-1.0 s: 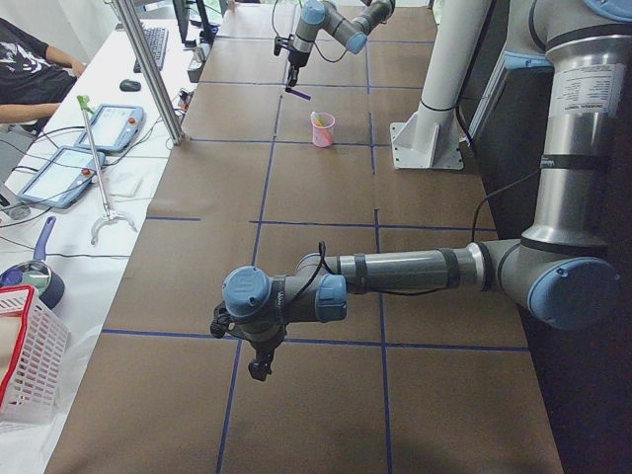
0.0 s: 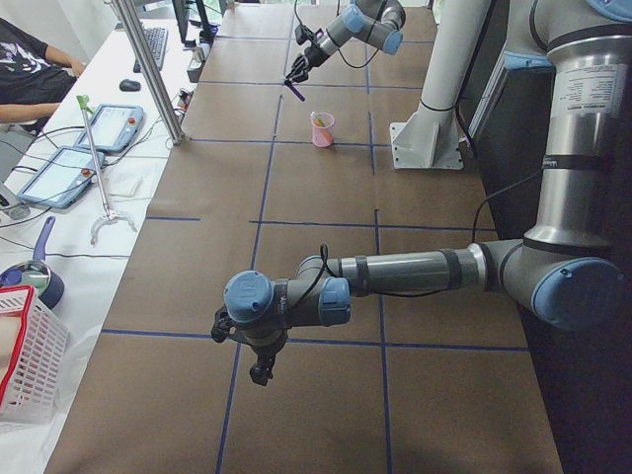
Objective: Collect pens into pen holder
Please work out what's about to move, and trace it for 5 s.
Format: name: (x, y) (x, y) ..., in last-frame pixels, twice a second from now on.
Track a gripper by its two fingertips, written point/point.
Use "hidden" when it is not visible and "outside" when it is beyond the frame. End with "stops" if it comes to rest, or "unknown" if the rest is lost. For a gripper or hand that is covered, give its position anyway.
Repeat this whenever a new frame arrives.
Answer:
purple pen: (294, 91) (314, 95) (326, 99) (321, 99) (321, 109) (321, 119) (322, 126) stops
robot's left gripper: (269, 375)/(284, 339) (268, 374)/(282, 338) (268, 374)/(282, 337) (268, 374)/(282, 337) (268, 373)/(282, 337) (268, 373)/(282, 337) (267, 373)/(282, 337) (268, 373)/(282, 337) (269, 374)/(283, 338) (277, 359)/(289, 322) (287, 362)/(297, 325)
robot's right gripper: (285, 84)/(284, 81) (314, 93)/(313, 90) (317, 92)/(316, 90) (312, 91)/(311, 89) (312, 102)/(312, 99) (312, 113)/(312, 110) (312, 114)/(311, 110) (307, 108)/(305, 95) (293, 72)/(288, 58) (287, 36)/(282, 25) (294, 8)/(289, 2)

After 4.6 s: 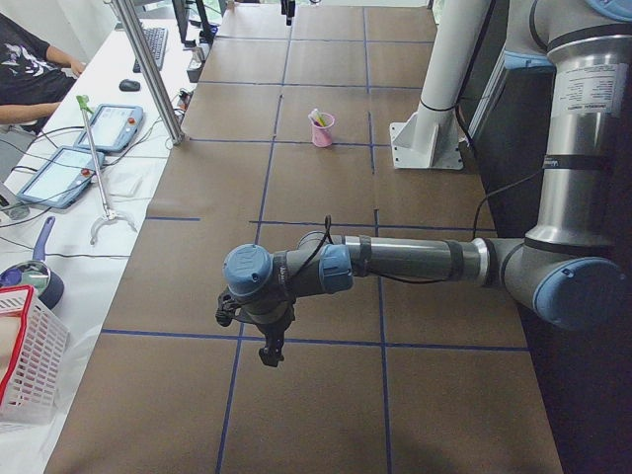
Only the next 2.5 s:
robot's right gripper: (288, 27)/(283, 17) (296, 6)/outside (308, 2)/outside (319, 4)/outside stops

